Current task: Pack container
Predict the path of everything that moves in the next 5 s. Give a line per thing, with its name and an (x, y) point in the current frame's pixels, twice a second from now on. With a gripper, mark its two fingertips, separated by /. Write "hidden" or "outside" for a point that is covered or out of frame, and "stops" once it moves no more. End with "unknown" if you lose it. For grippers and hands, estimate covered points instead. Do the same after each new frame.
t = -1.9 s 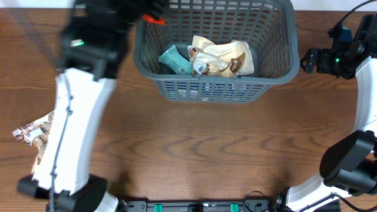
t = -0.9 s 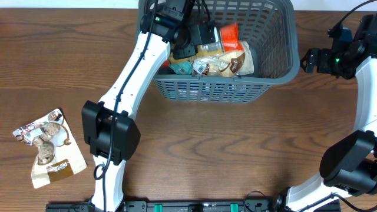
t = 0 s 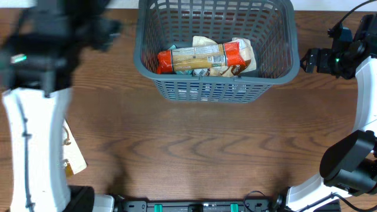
cream and brown food pouch: (52, 147) (52, 147) (52, 147) (52, 147) (51, 147) (49, 146) (49, 145) (54, 137) (60, 121) (75, 72) (90, 22)
robot's left gripper: (56, 1)/(99, 25) outside/(36, 85) (26, 157)/(56, 137) (26, 143)/(59, 131) (23, 145)/(55, 133) (29, 146)/(59, 135) (27, 143)/(57, 131) (38, 139)/(59, 131) (60, 127)/(62, 126) (78, 85)/(80, 84) outside

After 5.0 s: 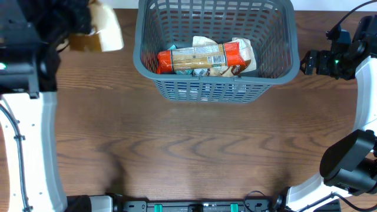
cream and brown food pouch: (90, 22) (178, 21) (201, 38) (199, 46) (197, 48) stops
robot's left gripper: outside (185, 3)/(186, 6) (200, 32)/(201, 35) (193, 22)/(201, 51) outside/(135, 5) (42, 34)/(86, 37) (73, 105)/(111, 107) (77, 116)/(114, 118) stops
robot's right gripper: (300, 67)/(329, 71) (300, 67)/(329, 71) (301, 66)/(329, 70) (302, 61)/(332, 65) (338, 16)/(376, 19) (346, 27)/outside (284, 117)/(322, 116) (271, 143)/(305, 140) (272, 143)/(306, 140) (272, 122)/(308, 117) (265, 115)/(300, 109)

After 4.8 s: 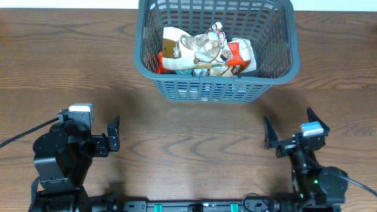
robot's left gripper: (77, 116)/(114, 118) (77, 116)/(114, 118) (77, 116)/(114, 118) (77, 116)/(114, 118) (77, 116)/(114, 118) (77, 116)/(114, 118) (80, 129)/(117, 131) (86, 117)/(121, 119) (90, 119)/(123, 120) stops
robot's right gripper: (267, 116)/(303, 109) (262, 117)/(295, 113) (262, 120)/(294, 117) (264, 119)/(296, 117) stops

